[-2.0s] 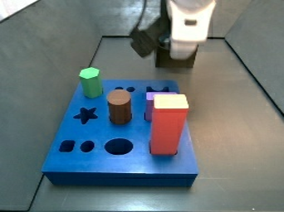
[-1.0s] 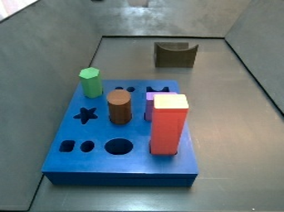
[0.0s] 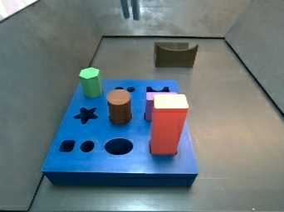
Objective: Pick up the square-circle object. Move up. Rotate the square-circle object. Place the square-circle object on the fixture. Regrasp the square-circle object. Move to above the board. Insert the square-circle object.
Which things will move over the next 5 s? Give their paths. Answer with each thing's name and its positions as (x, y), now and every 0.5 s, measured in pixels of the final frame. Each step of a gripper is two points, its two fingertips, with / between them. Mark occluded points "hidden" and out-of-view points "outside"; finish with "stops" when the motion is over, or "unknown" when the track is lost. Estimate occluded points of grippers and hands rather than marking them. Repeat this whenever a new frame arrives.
grey-blue two-pronged square-circle peg: (129, 0) (125, 2) (124, 4) (124, 4) (124, 5) (124, 5) (123, 17) (124, 35) (125, 38) stops
gripper: outside outside outside outside outside outside outside (119, 25)/(132, 25) (119, 26)/(132, 26) (119, 26)/(132, 26) (112, 21)/(141, 21)

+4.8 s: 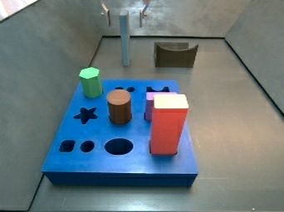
gripper: (112, 26)/(141, 27) (110, 8)/(141, 7) (109, 3)/(140, 1) (110, 5)/outside (113, 6)/outside (118, 7)/outside (124, 7)/outside (130, 6)/outside (134, 6)/outside (138, 4)/(111, 0) (140, 3)/(109, 2)

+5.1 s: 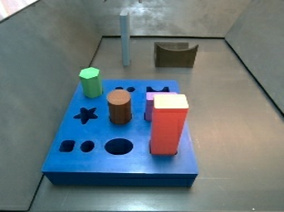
grey-blue two-pronged square-circle peg: (125, 38) (125, 38) (125, 38) (123, 28) (121, 11) (120, 0) (121, 0) (124, 0) (125, 0) (124, 0) (122, 5)
gripper: (140, 3)/(109, 2) (139, 9)/(108, 9) (139, 30)/(111, 30) (131, 23)/(118, 23) outside outside outside outside outside outside outside

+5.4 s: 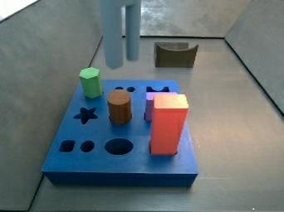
grey-blue two-pronged square-circle peg: (121, 11) (117, 21) (102, 46) (85, 70) (67, 89) (55, 99) (58, 101) (61, 104) (63, 107) (65, 110) (66, 112)
gripper: outside outside (96, 19)/(99, 10) (74, 60)/(82, 46) (44, 93)/(56, 74) (37, 104)/(47, 85) (43, 103)/(53, 85) (44, 106)/(55, 88) (48, 109)/(59, 91) (48, 113)/(59, 95) (51, 115)/(60, 97)

